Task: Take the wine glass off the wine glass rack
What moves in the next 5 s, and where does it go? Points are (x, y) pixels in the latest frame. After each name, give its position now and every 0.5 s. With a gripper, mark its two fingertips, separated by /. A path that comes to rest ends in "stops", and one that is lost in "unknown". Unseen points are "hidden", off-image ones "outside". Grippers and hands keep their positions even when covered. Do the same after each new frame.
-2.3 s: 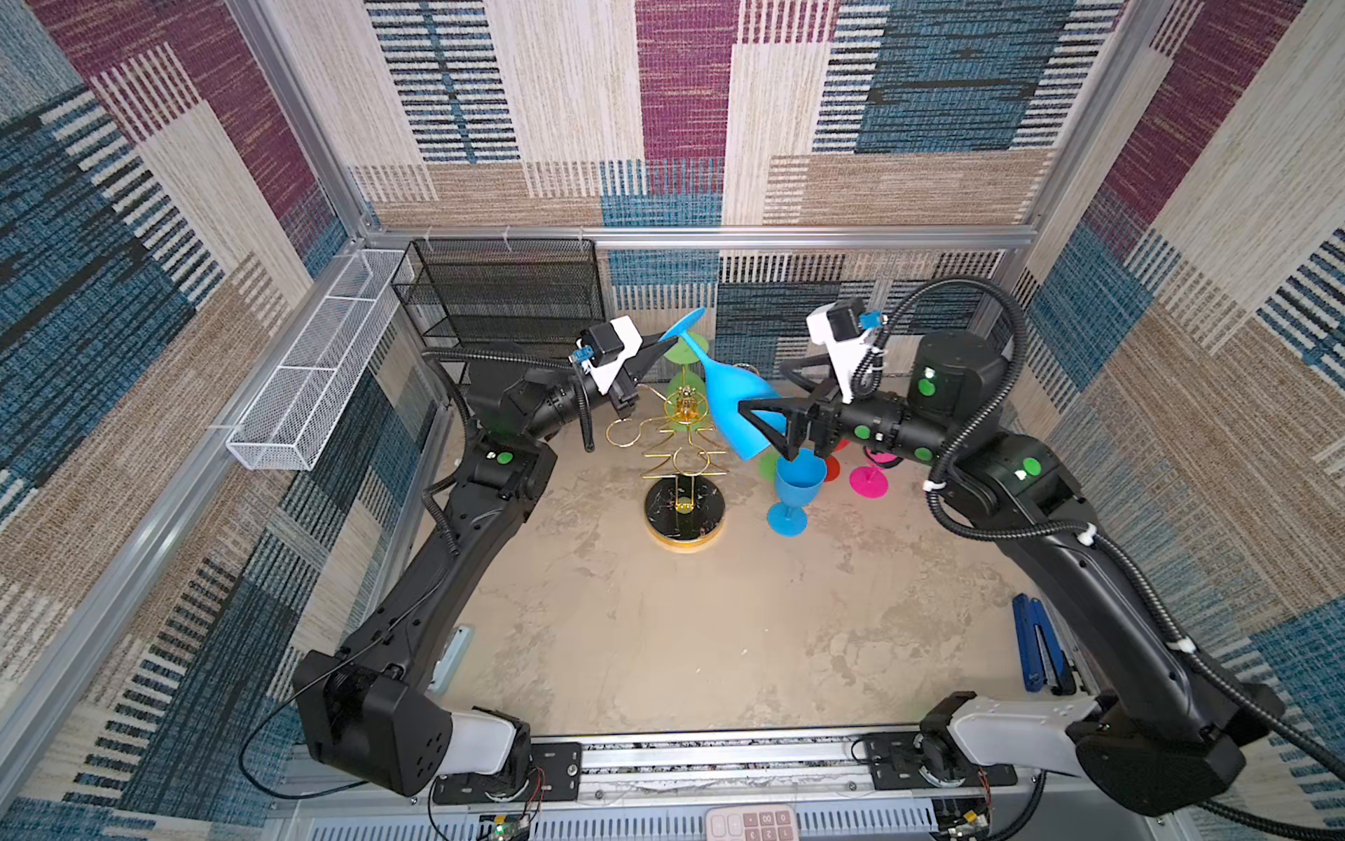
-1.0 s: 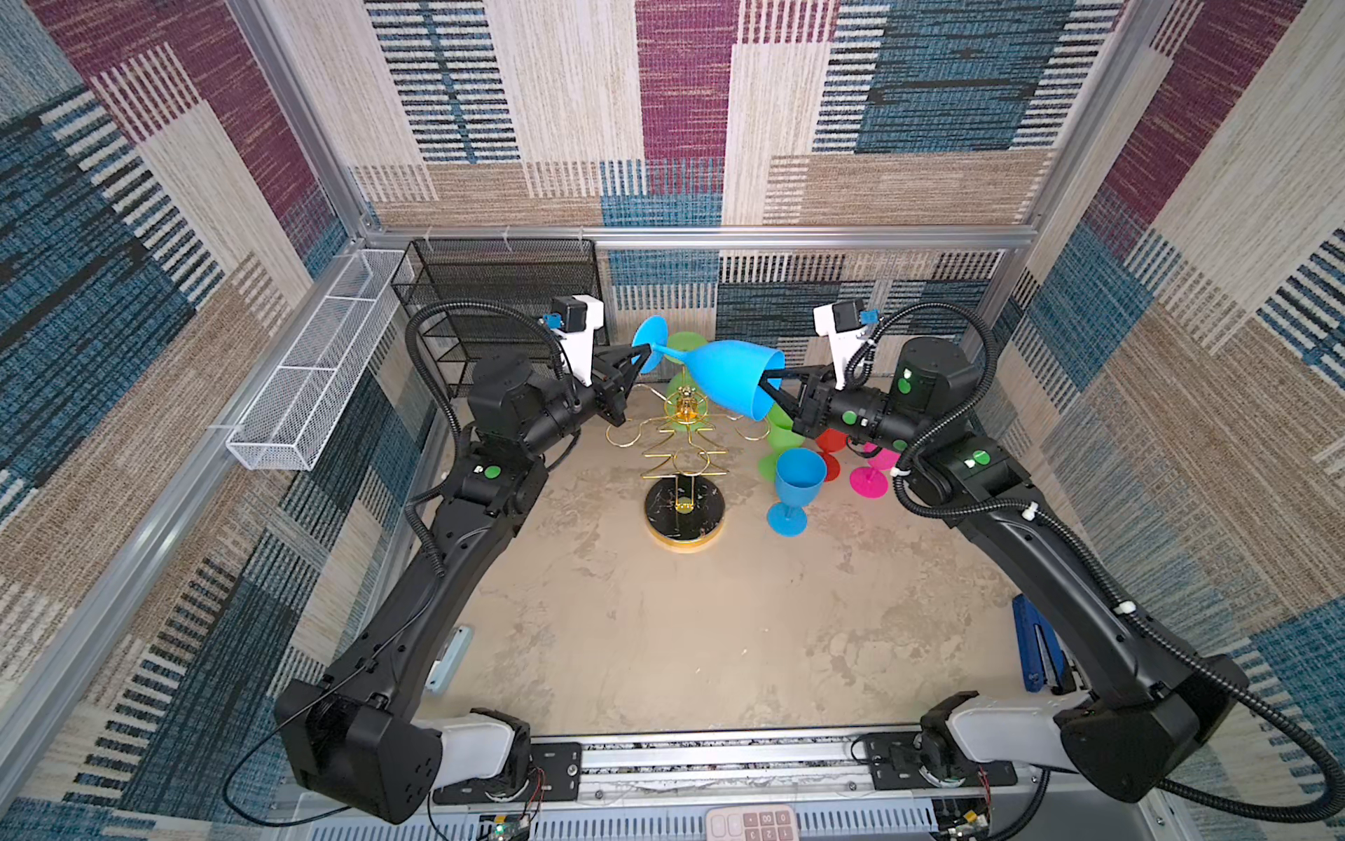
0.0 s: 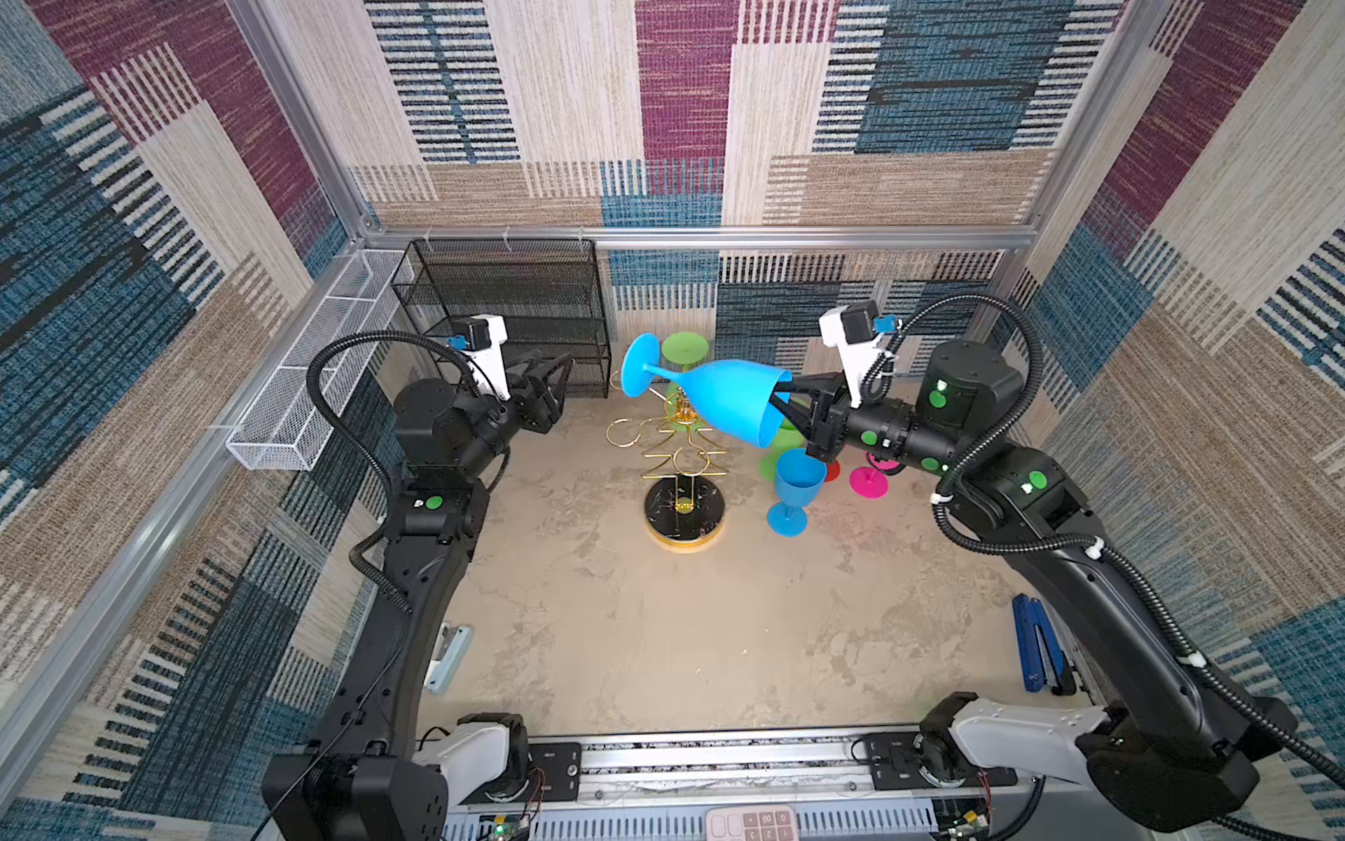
blue wine glass: (714, 391) (710, 510) (757, 561) (771, 557) stops
green wine glass: (685, 378) (685, 378) (685, 378) (685, 378) (685, 378) (688, 387) (691, 407) (687, 449) stops
robot's left gripper: (540, 353)/(570, 358) (523, 374)/(552, 377) (518, 390)/(547, 393) (517, 400)/(547, 404) (512, 403)/(543, 406) (511, 405)/(542, 408) (511, 408)/(541, 410) (511, 409)/(542, 412) (508, 412)/(539, 412) (587, 438)/(598, 426) (642, 452)/(653, 439)
robot's right gripper: (763, 388)/(765, 387) (742, 512)/(744, 511) (795, 558)/(798, 557) (801, 548)/(803, 547) (791, 541)/(795, 540) (776, 515)/(802, 507) (781, 461)/(813, 455) (775, 438)/(805, 434) (792, 426)/(826, 423) (826, 411)/(866, 411) (828, 408)/(869, 406)

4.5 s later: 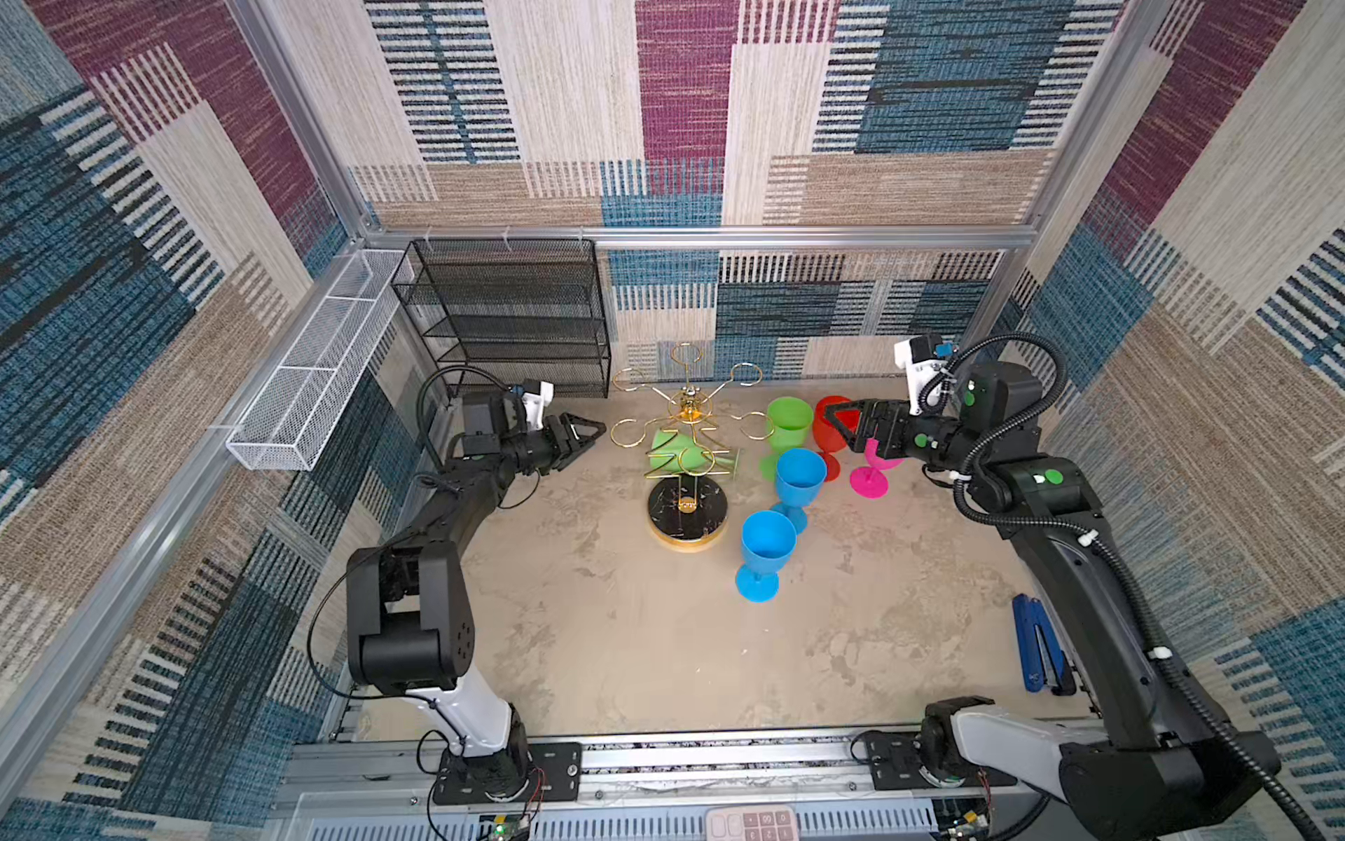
green wine glass: (687, 452) (687, 452) (687, 453) (687, 454) (687, 454) (687, 452) (687, 452) (693, 450) (641, 436) (592, 440) (557, 478)
robot's left gripper: (593, 440)/(604, 428) (643, 453)/(654, 440) (651, 452)/(664, 440) (658, 452)/(670, 441) (646, 441)/(661, 432) (650, 436)/(665, 428) (661, 439)/(672, 433) (666, 431)/(667, 430) (628, 418)/(628, 417) (585, 418)/(586, 418) (574, 461)/(575, 462)

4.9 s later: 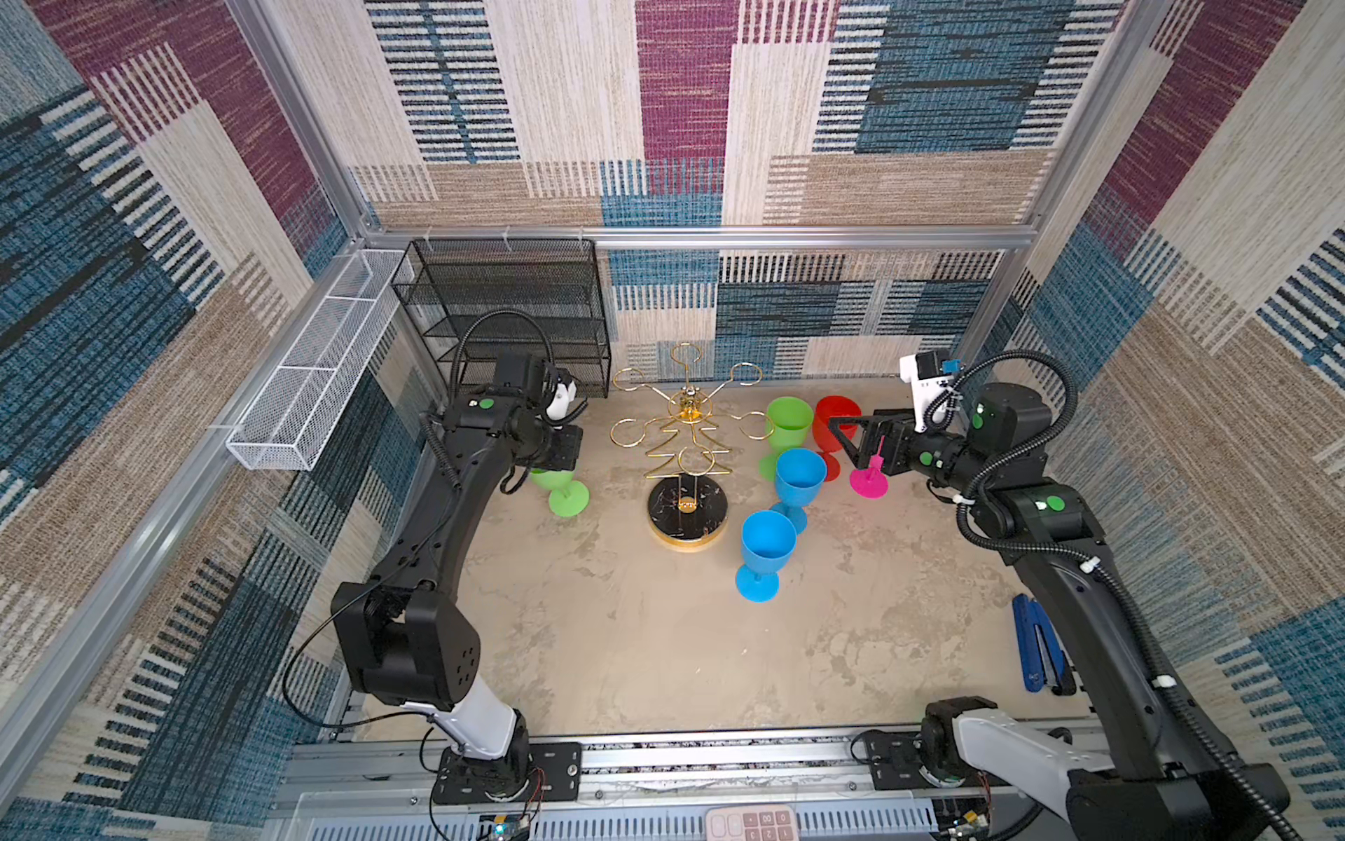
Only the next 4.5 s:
robot's left gripper: (571, 455)/(572, 455) (573, 472)/(574, 473) (570, 469)/(583, 471) (545, 455)/(590, 459) (513, 480)/(572, 483) (509, 536)/(566, 536) (506, 533)/(563, 534) (510, 524)/(565, 526) stops
robot's right gripper: (830, 422)/(873, 415) (830, 422)/(873, 415) (831, 422)/(874, 415) (834, 420)/(880, 414) (847, 463)/(900, 457) (860, 502)/(916, 501) stops

